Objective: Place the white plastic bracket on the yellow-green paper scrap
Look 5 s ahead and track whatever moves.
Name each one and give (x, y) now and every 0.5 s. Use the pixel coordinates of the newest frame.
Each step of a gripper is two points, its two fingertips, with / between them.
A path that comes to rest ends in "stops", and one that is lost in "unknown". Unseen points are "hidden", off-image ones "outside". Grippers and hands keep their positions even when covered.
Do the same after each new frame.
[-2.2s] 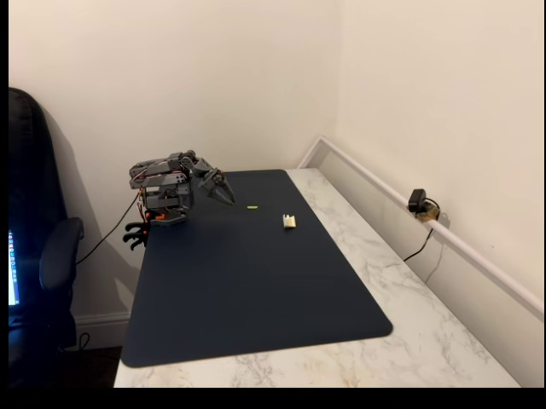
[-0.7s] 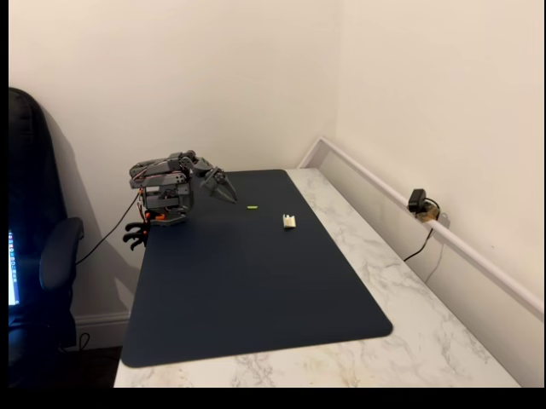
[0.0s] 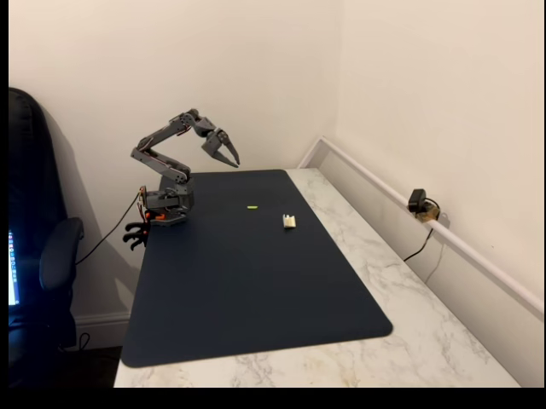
white plastic bracket: (289, 222) (289, 222) (289, 222) (289, 222) (289, 222) (289, 222) (286, 222) (282, 222) (271, 219) stops
gray robot gripper: (238, 167)/(240, 164) (251, 174)/(254, 172) (266, 182)/(278, 178) (273, 194)/(292, 188) (276, 207)/(297, 200) (278, 219)/(301, 212) (278, 225)/(297, 220) (276, 229)/(290, 226) (274, 228)/(288, 225) (270, 219)/(291, 215) (264, 214)/(287, 208)

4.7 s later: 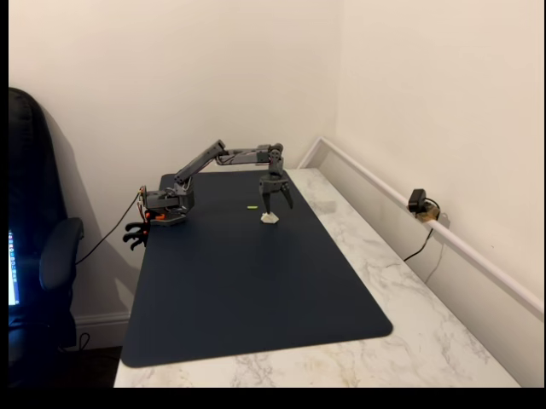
white plastic bracket: (270, 218) (270, 218) (267, 217) (265, 217) (261, 215) (259, 214) (259, 214) (258, 214) (255, 213) (256, 192) (253, 193)
gray robot gripper: (269, 214)/(292, 209) (261, 214)/(283, 208) (262, 218)/(279, 214) (263, 222)/(274, 220) (260, 223)/(273, 222) (254, 214)/(272, 212) (251, 213)/(268, 210) (251, 218)/(264, 216) (249, 218)/(260, 216) (252, 197)/(262, 195) (248, 199)/(258, 197)

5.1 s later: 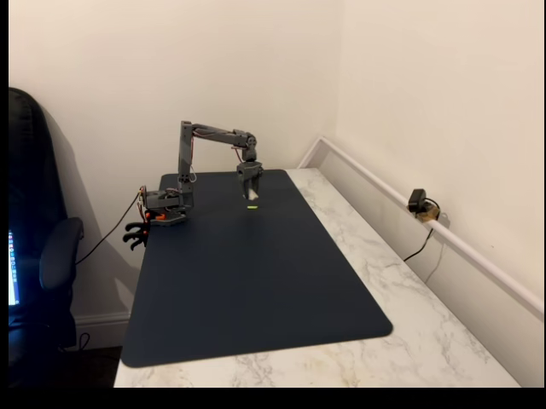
gray robot gripper: (247, 201)/(257, 199) (246, 206)/(255, 204) (246, 202)/(264, 193) (250, 188)/(253, 187) (239, 185)/(242, 182) (237, 190)/(239, 187) (237, 196)/(239, 194) (237, 200)/(239, 198) (233, 204)/(235, 202) stops

